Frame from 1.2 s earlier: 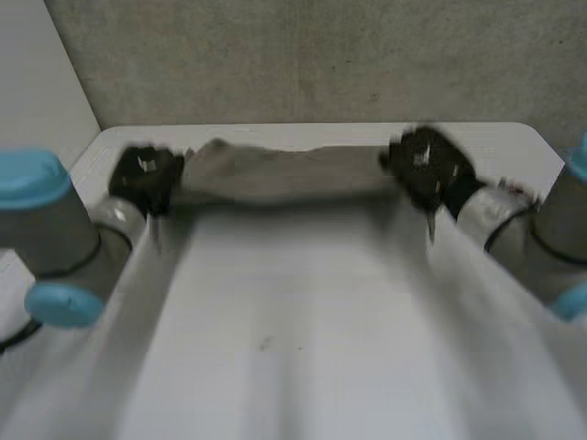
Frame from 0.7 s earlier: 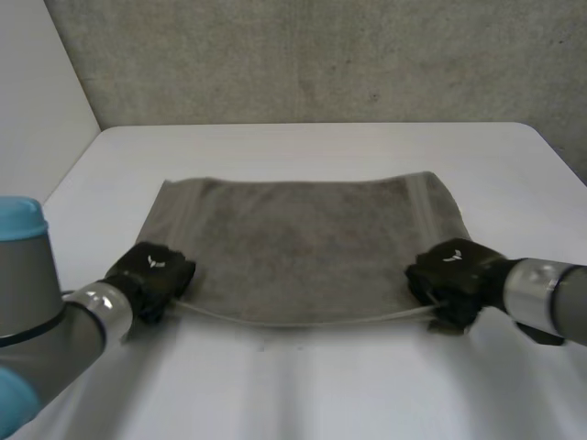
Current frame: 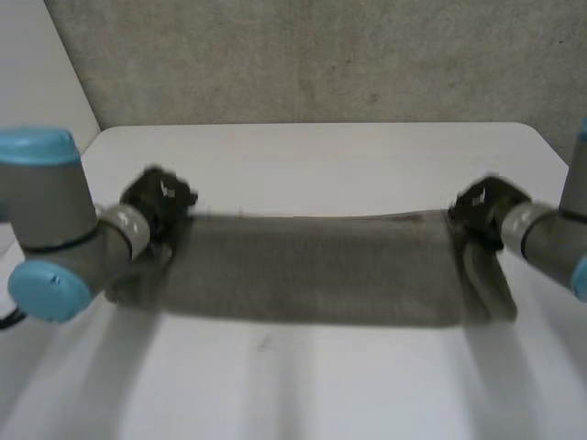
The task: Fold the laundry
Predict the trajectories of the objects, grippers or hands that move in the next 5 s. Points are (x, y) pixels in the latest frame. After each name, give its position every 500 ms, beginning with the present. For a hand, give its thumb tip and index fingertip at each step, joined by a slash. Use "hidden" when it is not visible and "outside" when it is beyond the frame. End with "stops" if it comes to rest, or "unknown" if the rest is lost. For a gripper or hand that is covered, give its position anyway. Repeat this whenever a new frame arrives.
gray towel: (314, 269) (307, 122) (308, 212) (325, 245) (336, 266) (334, 252) (328, 241) (328, 241) (330, 241) (376, 247) (404, 251)
left robot hand: (185, 218)/(194, 202) (141, 97)/(148, 82) (177, 242)/(187, 220) (154, 293)/(170, 270) (157, 283)/(171, 264) (175, 206)/(187, 187) (177, 205)/(195, 163) (173, 247)/(197, 163) (174, 252)/(197, 169) (171, 255)/(194, 169) (168, 257)/(191, 170)
right robot hand: (461, 225)/(450, 214) outside (456, 235)/(443, 217) (503, 283)/(486, 265) (500, 280)/(484, 264) (462, 205)/(449, 187) (470, 207)/(453, 176) (514, 267)/(493, 221) (517, 256)/(508, 241) (444, 248)/(424, 208) (321, 244)/(287, 175)

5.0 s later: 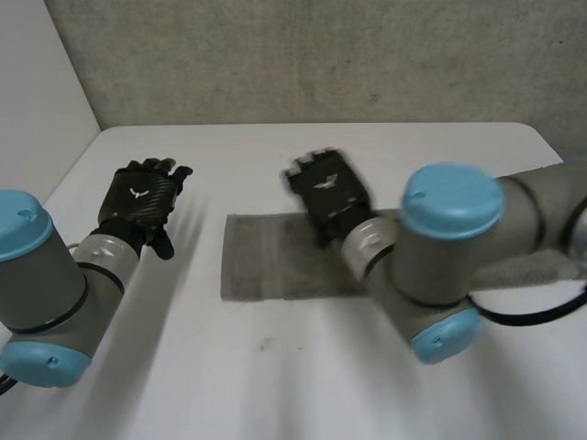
gray towel: (404, 251) (404, 251) (404, 251) (404, 251) (404, 251) (404, 251) (405, 252) (388, 253) (340, 254) (324, 254) (317, 255)
left robot hand: (168, 257)/(191, 170) (170, 257)/(195, 171) (172, 259)/(197, 173) (173, 261)/(198, 175) (175, 262)/(199, 176) (176, 264)/(201, 178) (176, 264)/(201, 178) (176, 262)/(200, 176) (172, 257)/(196, 170) (202, 263)/(229, 178) (239, 273)/(271, 189)
right robot hand: (321, 244)/(287, 175) (535, 265)/(513, 206) (585, 265)/(578, 239) (585, 261)/(580, 233) (585, 257)/(577, 218) (585, 268)/(581, 232) (585, 268)/(580, 244) (503, 258)/(496, 238) (296, 248)/(281, 231) (323, 267)/(305, 238) (410, 293)/(388, 247)

